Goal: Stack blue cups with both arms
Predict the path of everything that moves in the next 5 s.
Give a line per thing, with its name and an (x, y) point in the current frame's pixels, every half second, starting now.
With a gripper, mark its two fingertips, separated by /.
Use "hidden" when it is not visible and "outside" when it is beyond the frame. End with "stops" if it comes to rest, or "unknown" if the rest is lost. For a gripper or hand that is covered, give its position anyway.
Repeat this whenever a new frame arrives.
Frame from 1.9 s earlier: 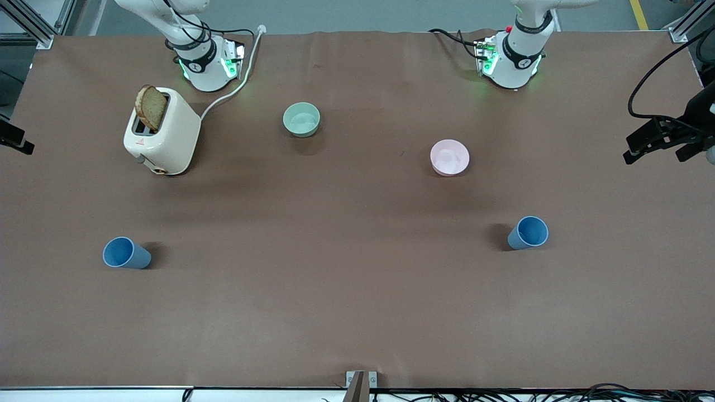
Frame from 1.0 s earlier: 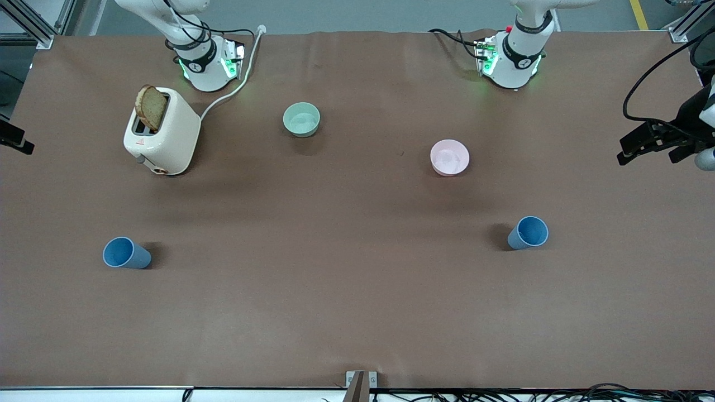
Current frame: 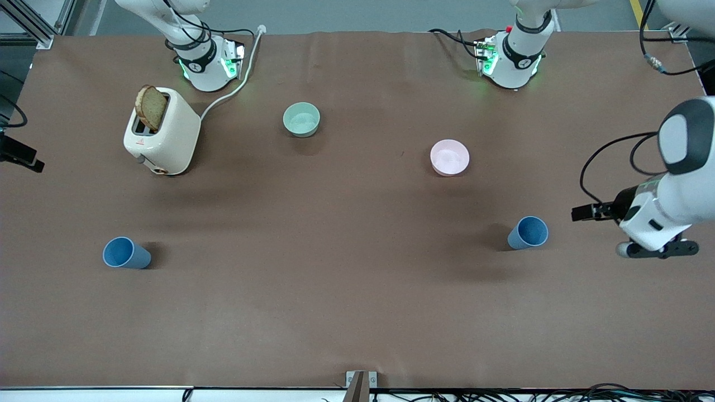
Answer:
blue cup: (528, 233) (528, 233) (528, 233) (528, 233) (523, 239) (516, 245) hidden hidden hidden hidden (359, 212)
blue cup: (126, 254) (126, 254) (126, 254) (126, 254) (126, 254) (126, 254) (124, 256) (120, 259) (108, 247) (102, 225) (105, 218)
robot's left gripper: (575, 217)/(612, 215) (547, 231)/(580, 229) (530, 228)/(559, 227) (534, 230)/(548, 229) (541, 233)/(542, 233) (541, 246)/(543, 247) (443, 232)/(445, 233) (393, 215)/(395, 216) (382, 216)/(383, 217) (372, 216)/(373, 217) (369, 212)/(387, 225)
robot's right gripper: outside/(40, 168) (14, 200)/(55, 203) (46, 243)/(83, 245) (70, 255)/(104, 257) (79, 256)/(109, 258) (94, 256)/(112, 257) (105, 257)/(107, 258) (102, 258)/(103, 258) (86, 249)/(89, 249) (82, 222)/(84, 222) (83, 215)/(86, 216)

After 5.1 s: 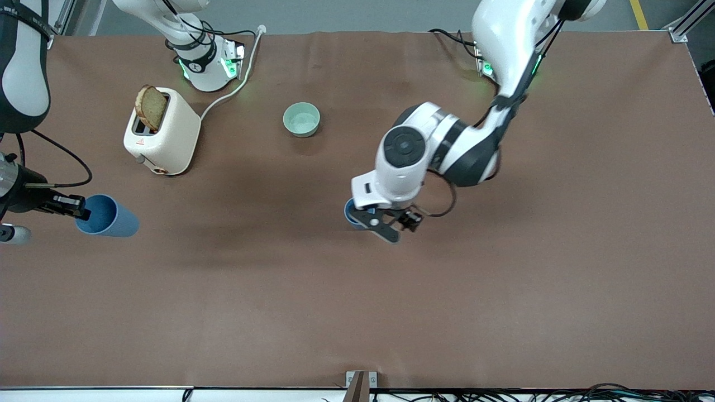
blue cup: (106, 217) (108, 217) (131, 217) (185, 216) (294, 207) (348, 197) (362, 197) (362, 202) (359, 208) stops
robot's left gripper: (381, 211)/(405, 227) (494, 232)/(539, 238) (580, 233)/(628, 230) (643, 206)/(691, 202) (638, 178)/(685, 174) (629, 171)/(675, 168) (627, 173)/(673, 170) (627, 173)/(674, 170) (617, 167)/(664, 166) stops
robot's right gripper: (85, 215)/(87, 215) (85, 215)/(88, 215) (102, 217)/(104, 217) (154, 220)/(156, 220) (277, 205)/(279, 205) (332, 194)/(334, 194) (344, 195)/(346, 195) (346, 199)/(347, 199) (327, 206)/(346, 208) (187, 221)/(224, 228) (50, 204)/(89, 213)

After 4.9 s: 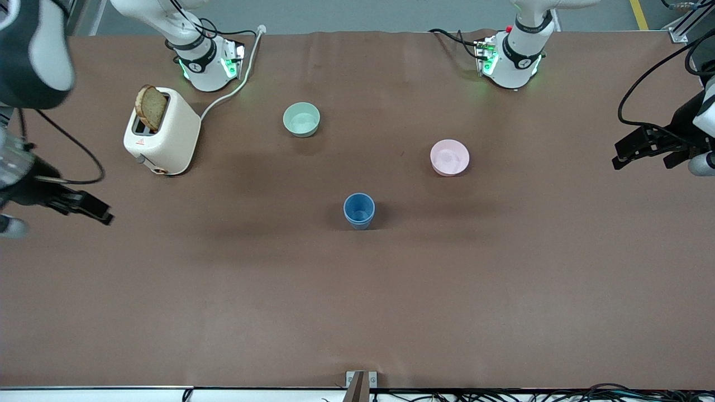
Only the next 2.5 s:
robot's right gripper: (67, 210)/(106, 220) outside/(44, 157) outside/(27, 111) outside/(11, 113) outside/(23, 114) outside/(33, 114)

